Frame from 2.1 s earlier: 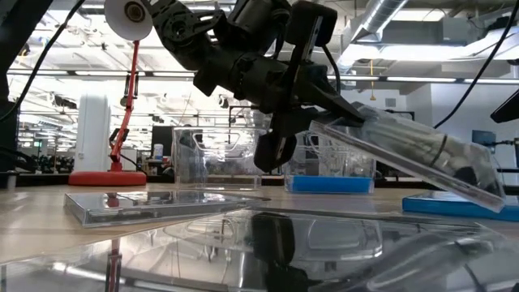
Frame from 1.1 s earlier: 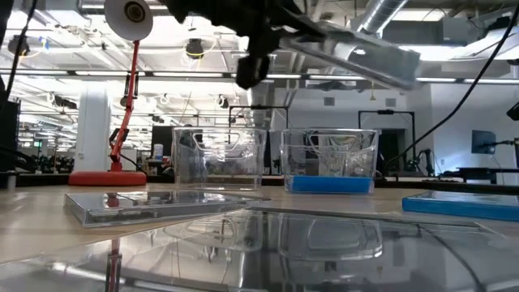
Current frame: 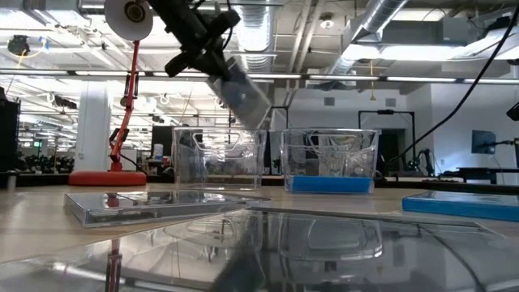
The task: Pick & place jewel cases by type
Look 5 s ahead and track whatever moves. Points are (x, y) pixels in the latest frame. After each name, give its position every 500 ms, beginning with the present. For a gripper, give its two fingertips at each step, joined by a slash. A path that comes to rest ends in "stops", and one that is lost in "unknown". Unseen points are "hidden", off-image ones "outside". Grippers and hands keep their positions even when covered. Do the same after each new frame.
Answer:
clear jewel case: (240, 94) (226, 122) (230, 149) (228, 150) (226, 151) (229, 151) (225, 153) (224, 154) (225, 158) (227, 161) (228, 162)
robot's left gripper: (228, 81)/(230, 79) (219, 108)/(222, 107) (222, 128)/(225, 127) (221, 129)/(224, 127) (215, 131)/(218, 129) (218, 130)/(221, 129) (216, 131)/(222, 128) (212, 133)/(225, 127) (204, 136)/(218, 132) (206, 146)/(220, 143) (204, 148)/(218, 145)
robot's right gripper: outside outside/(517, 115) outside/(517, 115) outside/(517, 115) outside/(517, 115) outside/(517, 115) outside/(517, 115) outside/(517, 115) outside outside/(517, 127) outside/(517, 128)

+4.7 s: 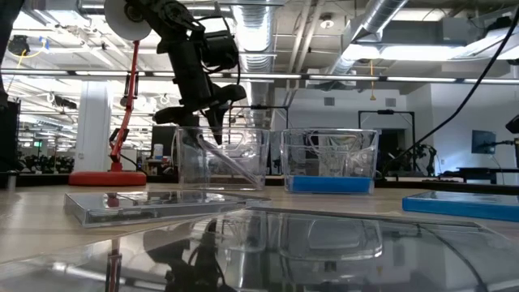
clear jewel case: (229, 161) (227, 170) (225, 182) stops
robot's left gripper: (206, 148)/(220, 144) (203, 149)/(216, 145) (202, 149)/(216, 145) (229, 95)/(240, 92) (216, 41)/(212, 35) (201, 13)/(198, 16) (181, 17)/(180, 19) (165, 6)/(162, 3) (166, 4)/(165, 0) (153, 50)/(146, 47) (164, 94)/(159, 93)
robot's right gripper: outside/(517, 129) outside/(517, 128) outside/(517, 128) outside/(517, 128) (514, 117)/(507, 121) (507, 154)/(509, 153) (503, 180)/(508, 174) (495, 198)/(495, 192) (461, 163)/(454, 158) (501, 58)/(477, 70) outside/(517, 49)

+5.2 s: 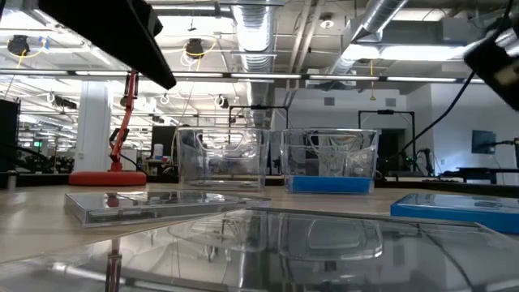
clear jewel case with black tray: (159, 206) (159, 206) (159, 206) (159, 206) (159, 206) (160, 206) (160, 207) (146, 208) (136, 207) stops
clear jewel case with black tray: (280, 260) (274, 259) (268, 259) (255, 258) (243, 258) (248, 258) (252, 259) (305, 261) (321, 261) stops
robot's left gripper: (172, 86)/(164, 80) (164, 84)/(154, 75) (157, 82)/(145, 73) (107, 123)/(98, 129) (106, 193)/(99, 201) (94, 198)/(86, 205) (79, 202)/(68, 208) (67, 202)/(49, 204) (73, 196)/(56, 197) (70, 198)/(53, 200) (53, 207)/(36, 209)
robot's right gripper: outside outside (426, 240)/(408, 234) (357, 225)/(350, 222) (298, 163)/(299, 164) (264, 165)/(268, 168) (274, 201)/(278, 201) (269, 206)/(274, 206) (253, 198)/(259, 198) (240, 190)/(247, 192) (240, 192)/(247, 194)

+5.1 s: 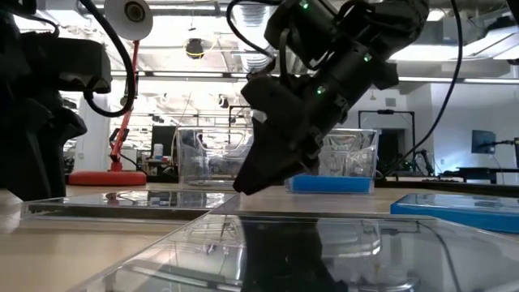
clear jewel case with black tray: (133, 206) (135, 207) (140, 207) (145, 207) (148, 208) (148, 208) (149, 208) (149, 208) (149, 208) (145, 207) (139, 207)
robot's left gripper: (52, 207)/(35, 209) (33, 211)/(13, 215) (38, 209)/(18, 214) (43, 208)/(24, 213) (71, 202)/(55, 209) (72, 204)/(54, 209) (100, 191)/(82, 192) (166, 173)/(159, 177) (195, 180)/(194, 183) (189, 195)/(188, 199) (172, 202)/(169, 207)
robot's right gripper: (237, 189)/(244, 191) (251, 198)/(255, 197) (259, 193)/(262, 190) (263, 177)/(263, 173) (278, 197)/(277, 194) (266, 196)/(266, 195) (244, 177)/(244, 178) (239, 160)/(238, 163) (226, 125)/(221, 133) (261, 205)/(258, 204) (230, 190)/(231, 190)

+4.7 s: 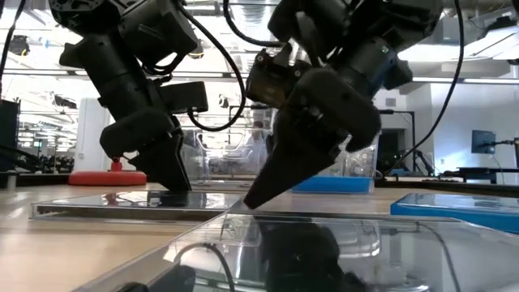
clear jewel case with black tray: (142, 207) (137, 207) (139, 207) (138, 207) (137, 207) (137, 207) (139, 207) (141, 206) (134, 205) (113, 204) (110, 204)
clear jewel case with black tray: (329, 261) (329, 261) (329, 261) (329, 261) (329, 261) (329, 261) (328, 261) (308, 258) (262, 248) (231, 230) (271, 228)
robot's left gripper: (186, 197)/(184, 201) (163, 205)/(160, 210) (144, 208)/(140, 215) (141, 209)/(138, 215) (138, 210)/(135, 216) (138, 210)/(135, 216) (138, 210)/(135, 216) (137, 211)/(133, 217) (95, 199)/(86, 204) (71, 199)/(59, 203) (72, 200)/(58, 203)
robot's right gripper: (248, 205)/(247, 204) (225, 185)/(227, 185) (230, 185)/(227, 185) (225, 170)/(218, 174) (232, 189)/(223, 192) (240, 179)/(227, 186) (250, 201)/(239, 206) (241, 207)/(235, 210) (229, 204)/(228, 205) (227, 202)/(228, 203) (244, 198)/(243, 196)

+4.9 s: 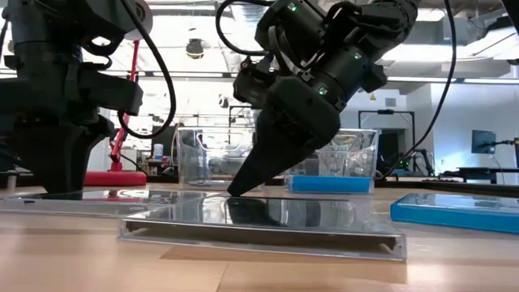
blue disc case: (462, 212) (472, 212) (481, 212) (490, 212) (495, 212) stops
clear jewel case with black tray: (109, 204) (113, 204) (118, 205) (122, 205) (126, 205) stops
clear jewel case with black tray: (264, 227) (300, 231) (337, 236) (370, 238) (381, 229) stops
robot's left gripper: (71, 200)/(57, 203) (79, 198)/(66, 201) (83, 197)/(71, 199) (84, 197)/(73, 199) (99, 190)/(93, 194) (96, 178)/(92, 178) (79, 173)/(77, 158) (62, 195)/(70, 180) (70, 209)/(87, 179) (82, 206)/(105, 172) (104, 190)/(125, 154)
robot's right gripper: (240, 205)/(240, 204) (267, 198)/(260, 194) (294, 197)/(280, 194) (384, 248)/(362, 240) (331, 164)/(322, 161) (264, 173)/(266, 177) (258, 173)/(256, 174) (246, 194)/(246, 193) (244, 210)/(244, 208) (231, 201)/(231, 200) (231, 205)/(232, 204)

